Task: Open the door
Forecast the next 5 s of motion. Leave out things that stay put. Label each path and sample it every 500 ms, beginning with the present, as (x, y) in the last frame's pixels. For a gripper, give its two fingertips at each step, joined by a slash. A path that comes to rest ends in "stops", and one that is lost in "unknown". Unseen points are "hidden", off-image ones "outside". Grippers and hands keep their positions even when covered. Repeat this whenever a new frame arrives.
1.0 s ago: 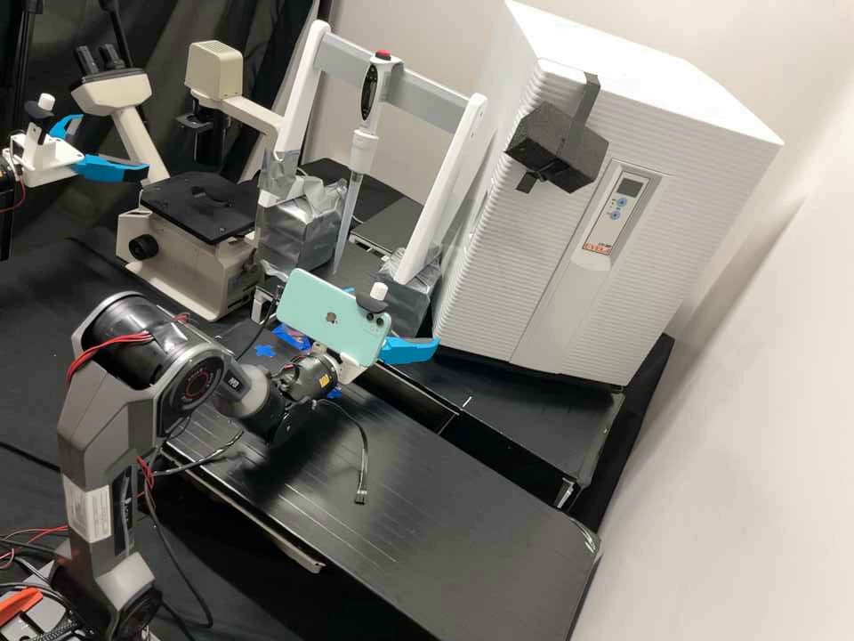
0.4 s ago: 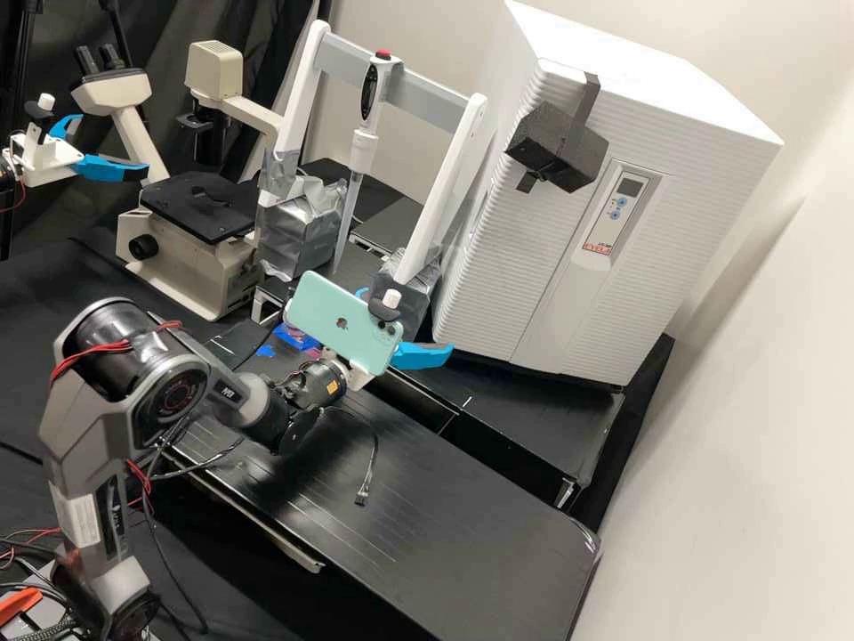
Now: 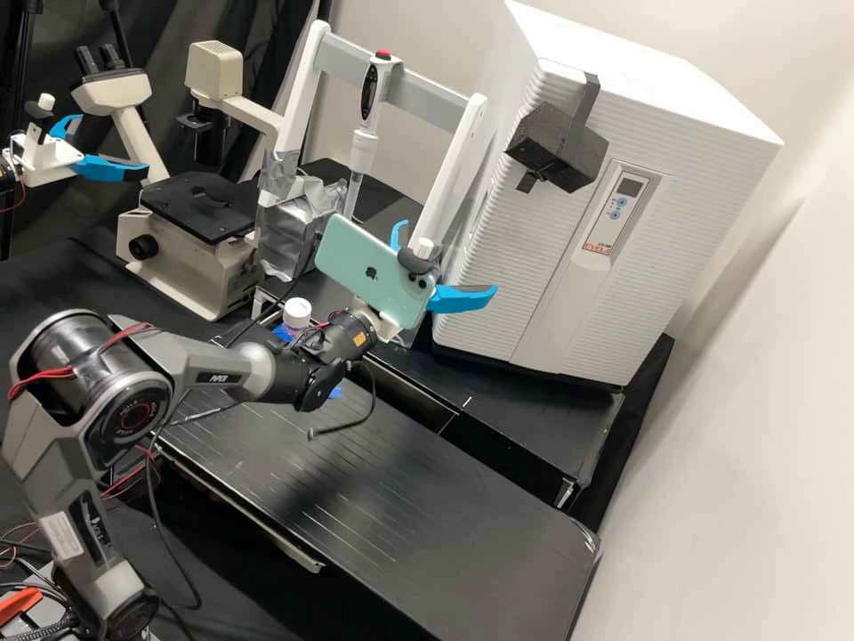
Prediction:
white ribbed incubator door: (590, 232) (590, 232) (590, 232) (590, 232) (590, 232) (590, 232) (590, 232) (597, 239) (607, 248) (624, 264) (640, 279)
right gripper with blue fingers: (407, 222)/(498, 287) (451, 211)/(539, 279) (474, 209)/(555, 275) (480, 210)/(552, 268) (485, 212)/(543, 255) (490, 217)/(530, 242) (494, 219)/(526, 238) (501, 233)/(529, 250) (510, 254)/(536, 272) (532, 285)/(555, 304) (564, 319)/(582, 342)

